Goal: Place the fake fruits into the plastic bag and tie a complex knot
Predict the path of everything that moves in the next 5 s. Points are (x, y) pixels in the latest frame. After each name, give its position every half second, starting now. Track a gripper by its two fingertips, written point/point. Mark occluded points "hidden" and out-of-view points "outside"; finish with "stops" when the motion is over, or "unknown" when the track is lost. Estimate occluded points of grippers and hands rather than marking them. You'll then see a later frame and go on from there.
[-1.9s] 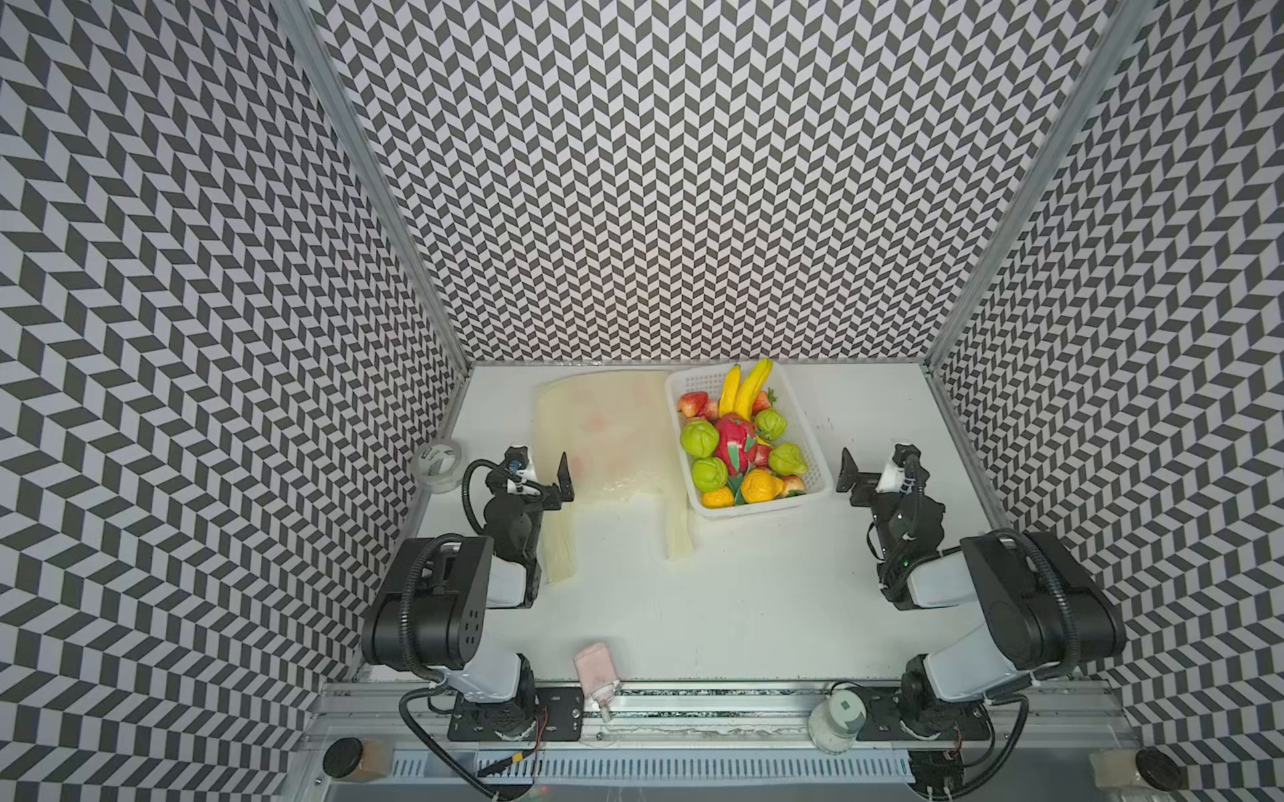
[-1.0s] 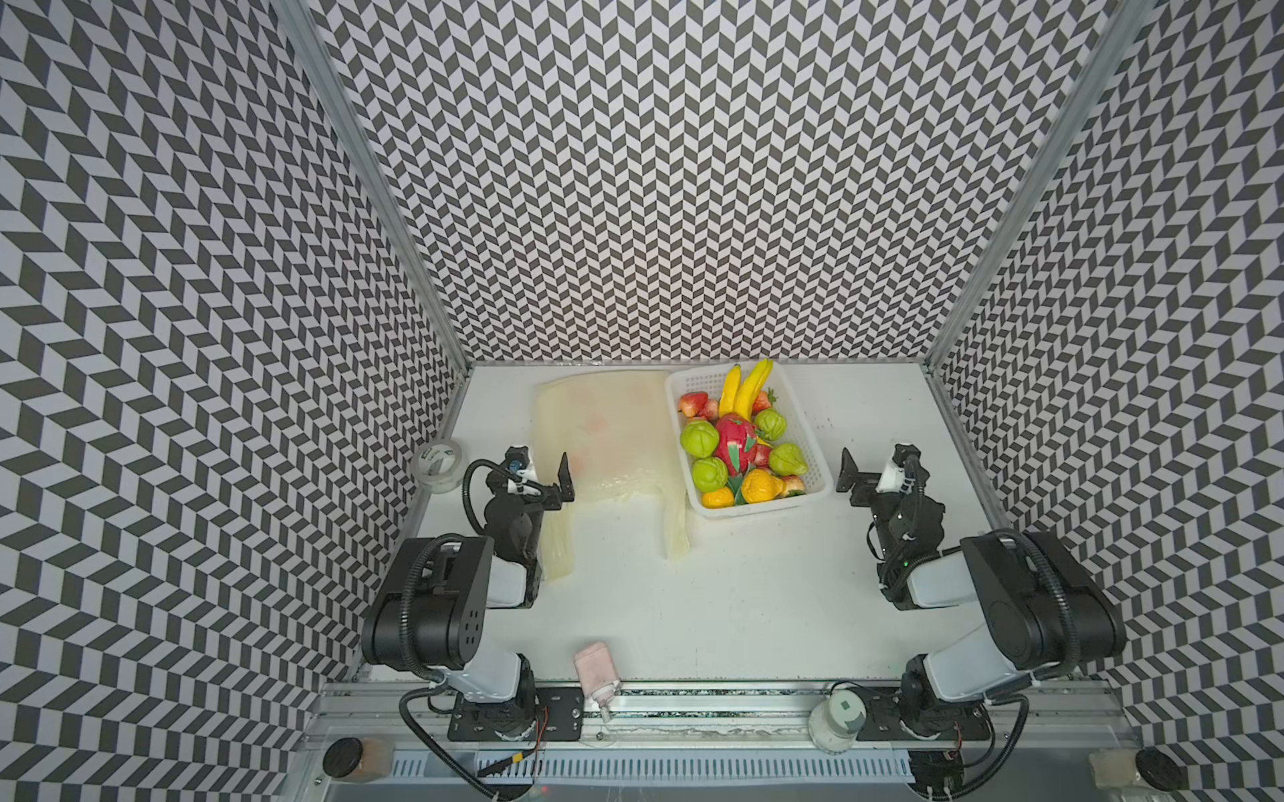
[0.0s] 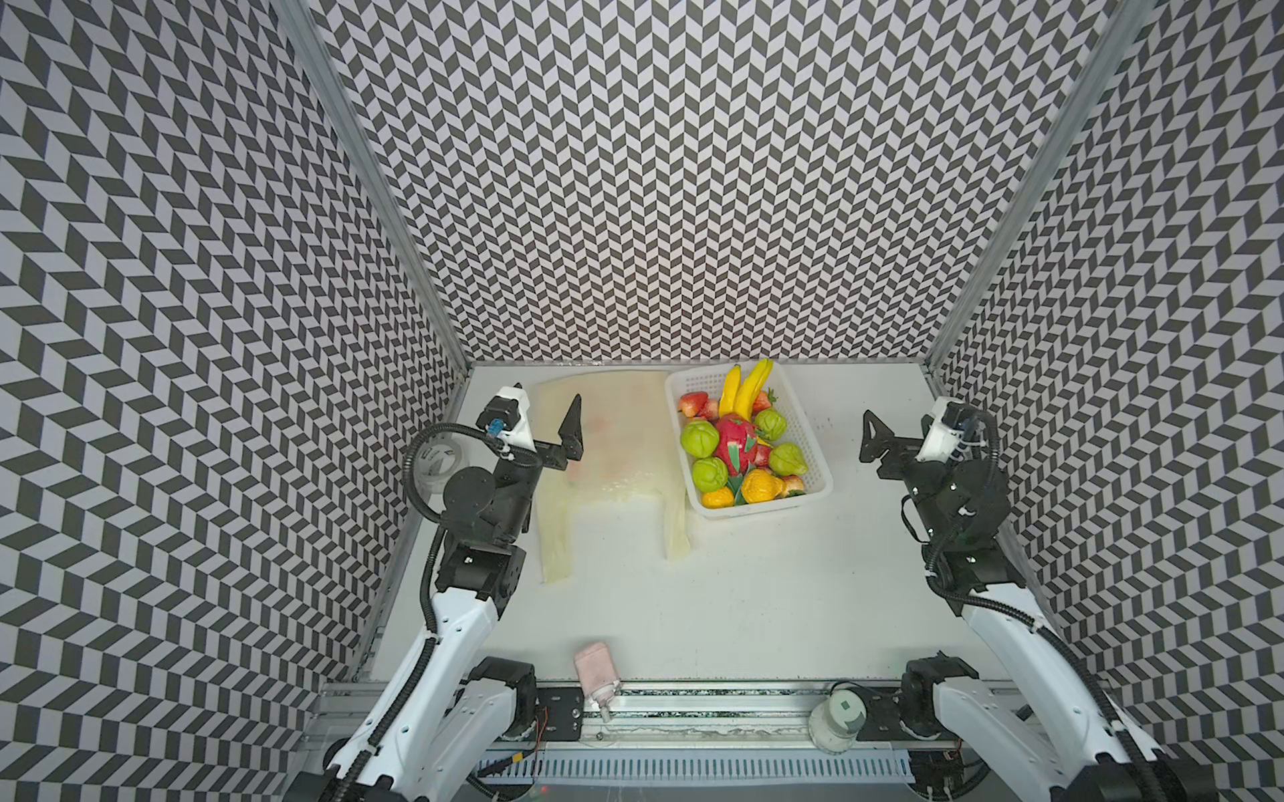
pale yellow plastic bag: (608, 445) (608, 445) (608, 445) (608, 445) (606, 445) (604, 443) (601, 440) (597, 449) (604, 469) (617, 488) (627, 501)
robot's left gripper: (521, 386)/(577, 396) (564, 417)/(609, 446) (599, 466)/(626, 509) (599, 465)/(622, 508) (610, 452)/(632, 492) (617, 449)/(634, 477) (624, 451)/(625, 452) (606, 415)/(606, 416) (619, 383)/(620, 384) (649, 400)/(650, 401) (654, 417)/(655, 417)
robot's right gripper: (868, 412)/(921, 417) (850, 423)/(900, 423) (849, 425)/(899, 424) (850, 426)/(900, 423) (849, 427)/(898, 424) (849, 427)/(898, 423) (849, 427)/(898, 424) (841, 431)/(888, 424) (805, 453)/(840, 434) (718, 502)/(748, 481) (670, 485)/(707, 470)

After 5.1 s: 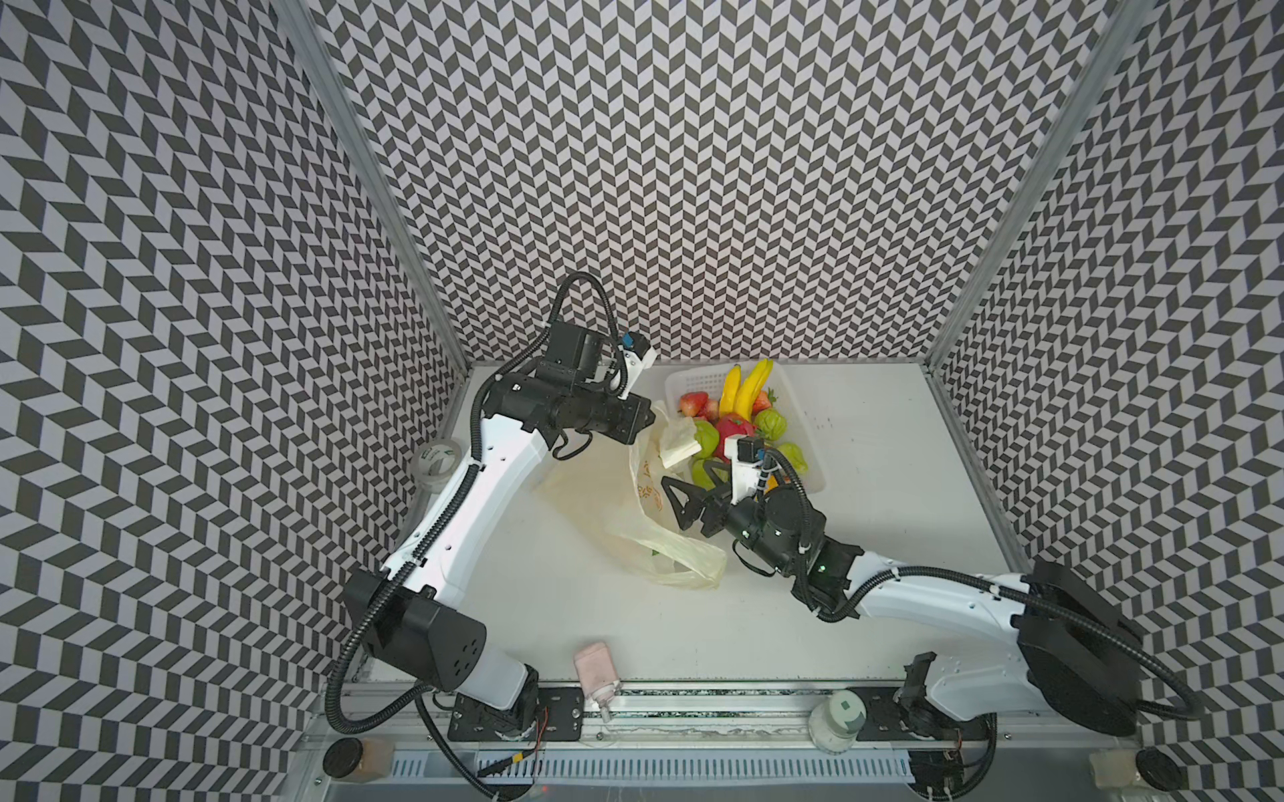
pale yellow plastic bag: (628, 501) (638, 503) (658, 481) (674, 501) (678, 504) (680, 512) (670, 498) (640, 479) (648, 483) stops
robot's left gripper: (654, 418)/(655, 419) (655, 421)/(655, 421) (617, 404)/(617, 404) (623, 410)/(650, 424) (623, 448)/(659, 445) (650, 478)/(688, 474) (640, 449)/(642, 449) (618, 427)/(619, 428) stops
robot's right gripper: (664, 478)/(703, 464) (673, 443)/(692, 438) (715, 431)/(717, 431) (719, 435)/(721, 434) (714, 437)/(716, 437) (710, 442)/(712, 442) (717, 434)/(719, 434) (716, 444)/(718, 443) (712, 456)/(740, 442) (732, 489)/(766, 447) (694, 446)/(701, 431)

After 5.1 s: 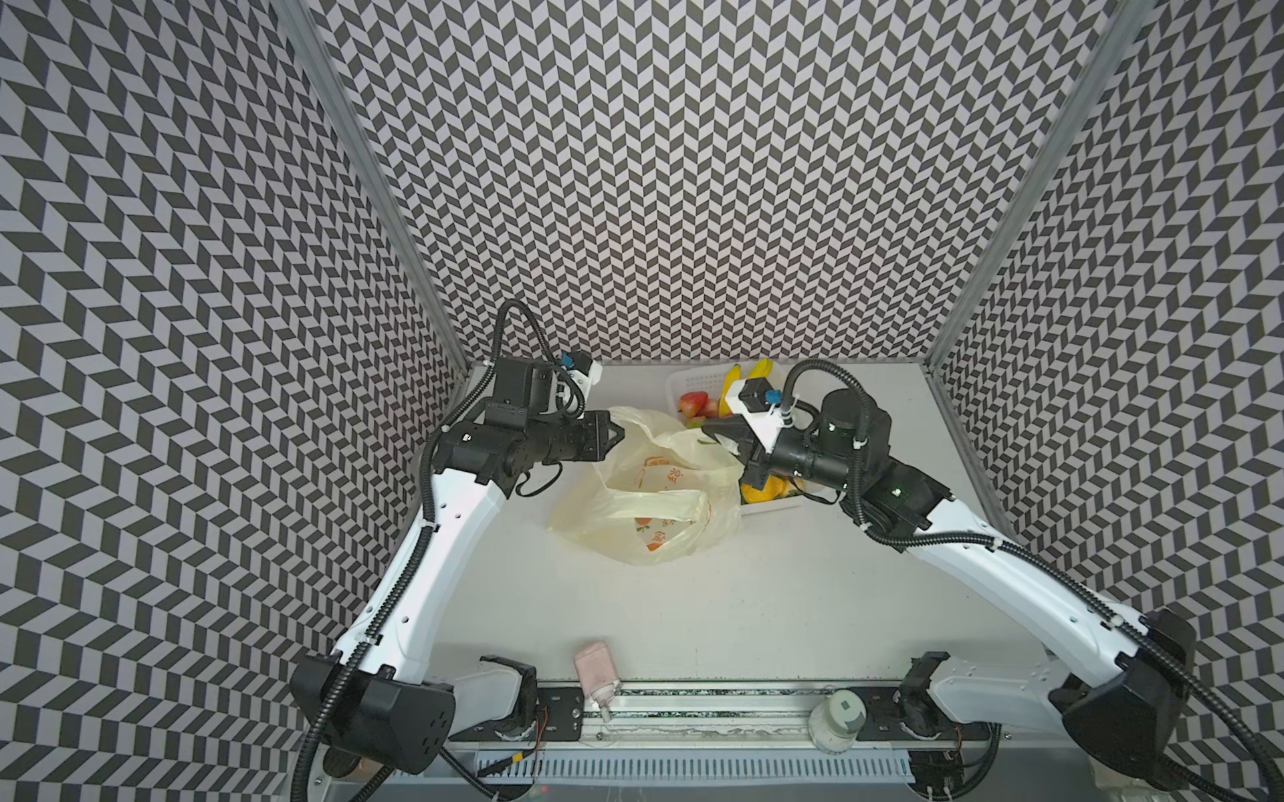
green pear: hidden (786, 459) (786, 459) (786, 459) (786, 459) (786, 459) (786, 459) (786, 454) (790, 435) (784, 451) (748, 476)
robot's left gripper: (623, 433)/(624, 433) (620, 458)/(621, 458) (635, 463)/(636, 463) (630, 453)/(631, 453) stops
robot's right gripper: (704, 425)/(705, 424) (718, 375)/(719, 373) (719, 390)/(741, 367) (789, 362)/(827, 343) (795, 419)/(830, 418) (781, 457)/(811, 455) (779, 470)/(803, 469) (785, 470)/(797, 469) (794, 450)/(804, 449) (791, 471)/(800, 468) (761, 499)/(768, 495)

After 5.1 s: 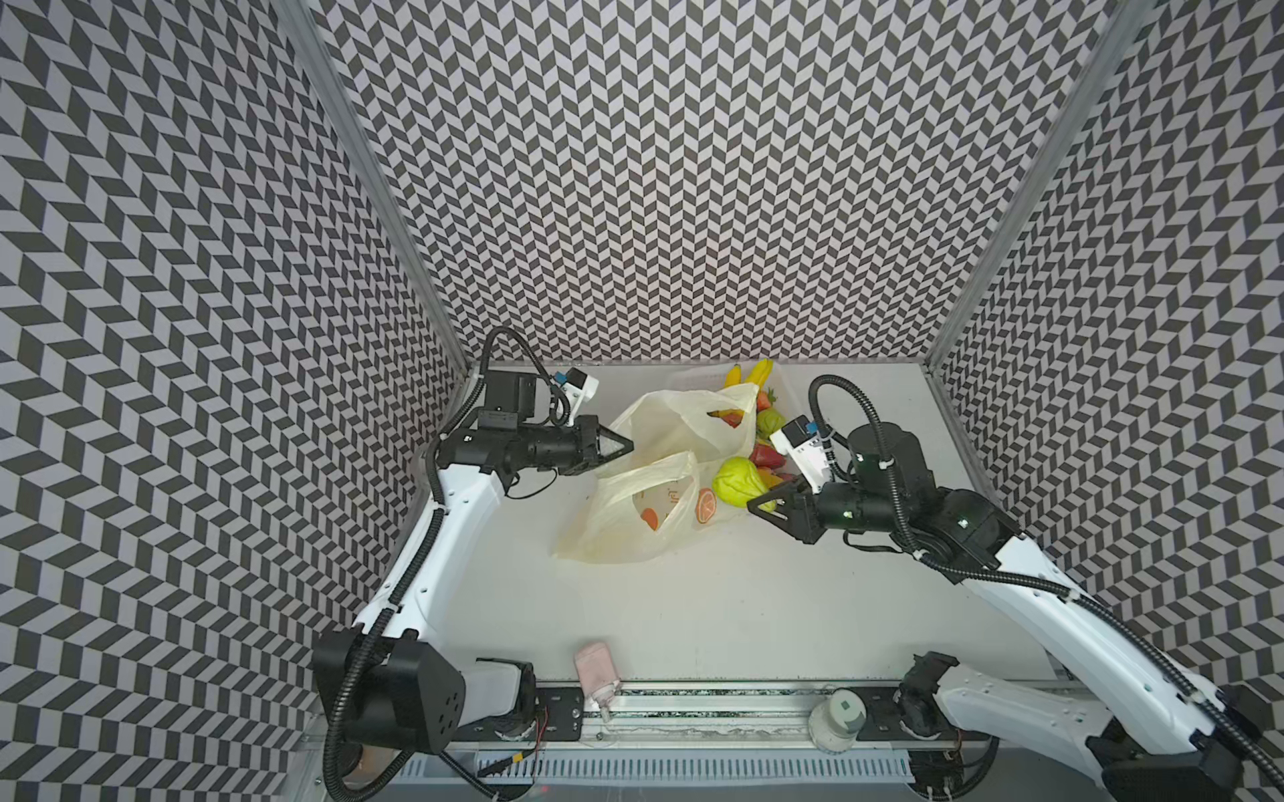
green pear: (740, 481) (686, 469) (660, 465) (654, 475) (652, 482) (649, 485) stops
robot's right gripper: (749, 505)/(755, 500) (692, 480)/(699, 476) (666, 479)/(676, 474) (658, 480)/(679, 468) (663, 485)/(688, 470) (683, 483)/(713, 463) (744, 455)/(779, 441) (764, 463)/(803, 455) (749, 487)/(788, 475) (744, 494)/(781, 476) (749, 492)/(775, 480)

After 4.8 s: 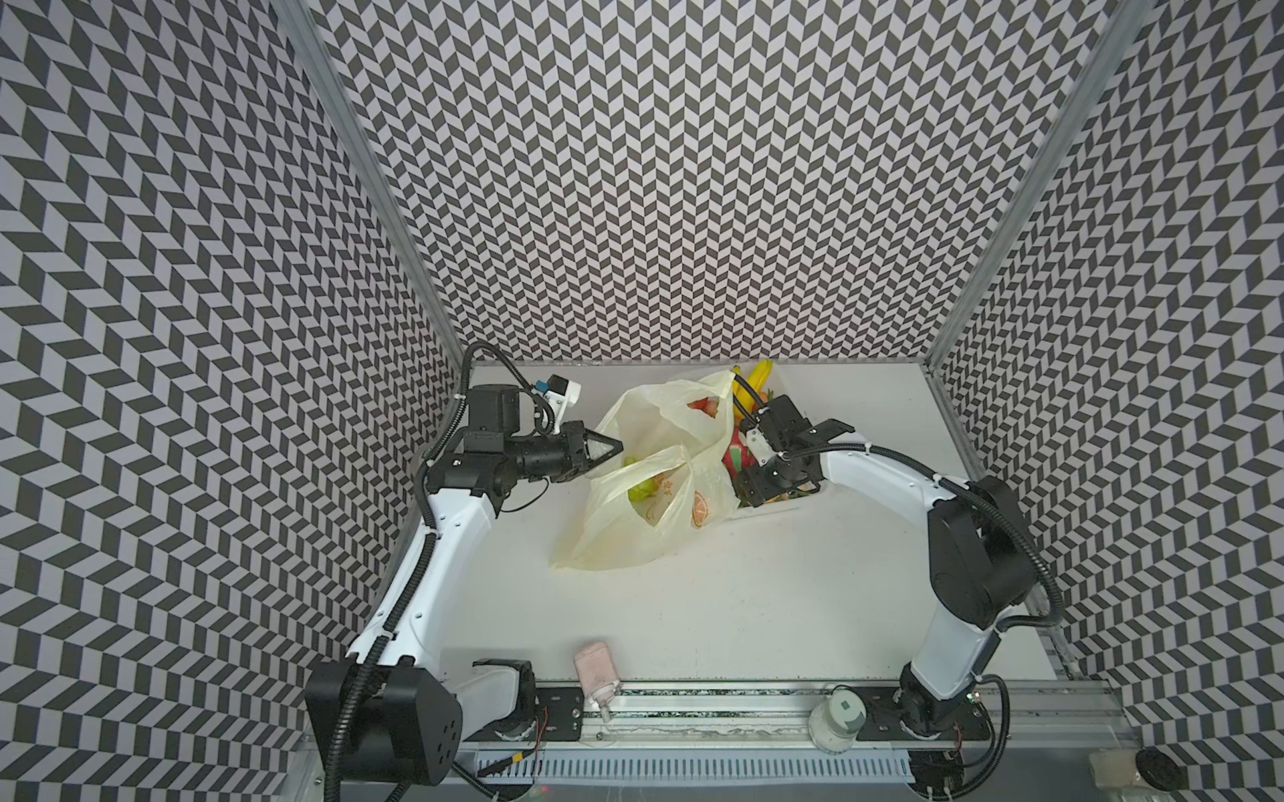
round orange fruit: (760, 485) (772, 467) (786, 457) (780, 475) (756, 513) (702, 508) (666, 474) (656, 474) (650, 483) hidden hidden
robot's right gripper: (744, 494)/(775, 478) (759, 474)/(785, 466) (776, 454)/(800, 453) (776, 453)/(796, 452) (737, 514)/(747, 505) (681, 516)/(691, 509) (649, 470)/(662, 467) (646, 473)/(663, 470) (648, 474)/(668, 470) (662, 466)/(682, 461) (697, 475)/(715, 470)

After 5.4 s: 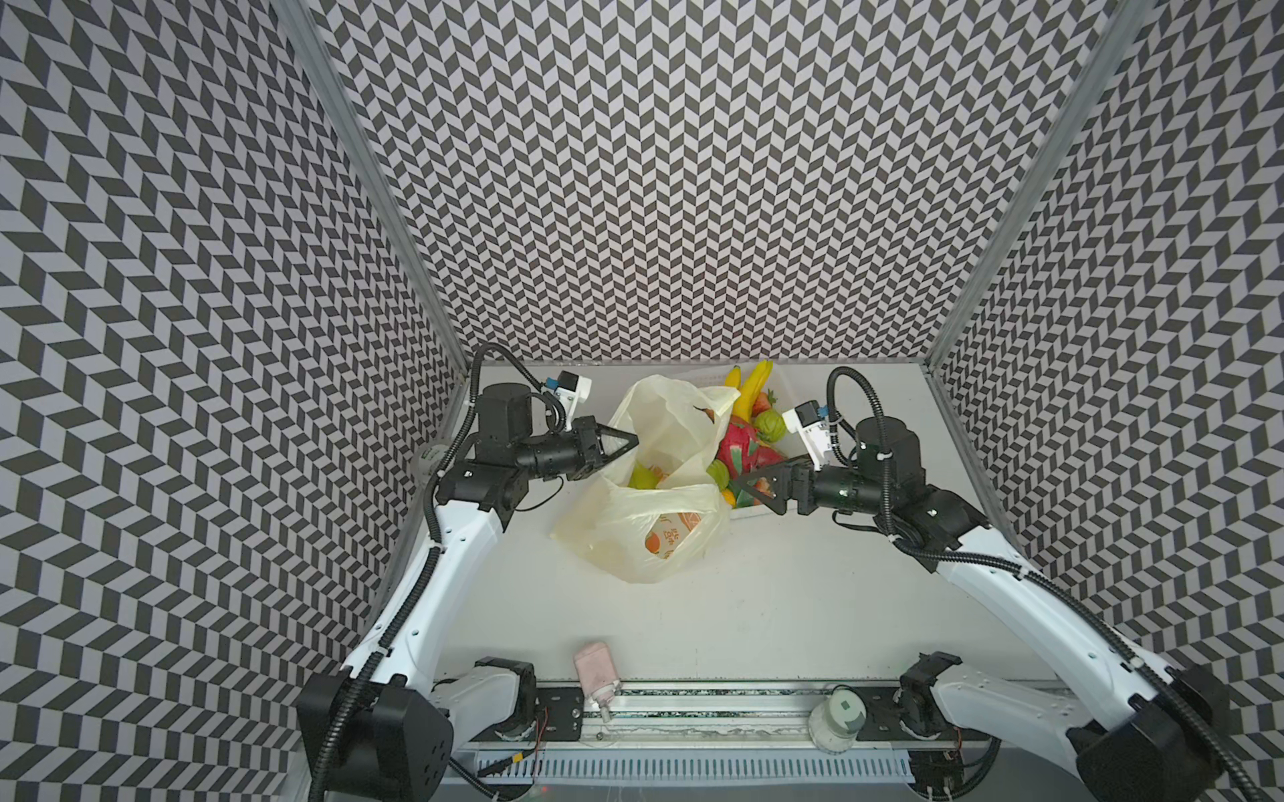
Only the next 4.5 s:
green pear: (712, 475) (712, 475) (711, 475) (710, 475) (710, 475) (708, 469) (708, 466) (713, 459) (742, 462) (756, 462)
robot's right gripper: (739, 480)/(761, 470) (763, 454)/(797, 449) (735, 468)/(763, 467) (711, 472)/(738, 475) (699, 481)/(727, 485) (688, 469)/(717, 471) (686, 470)/(714, 472) (701, 465)/(721, 465) (733, 470)/(751, 469) (749, 472)/(765, 469)

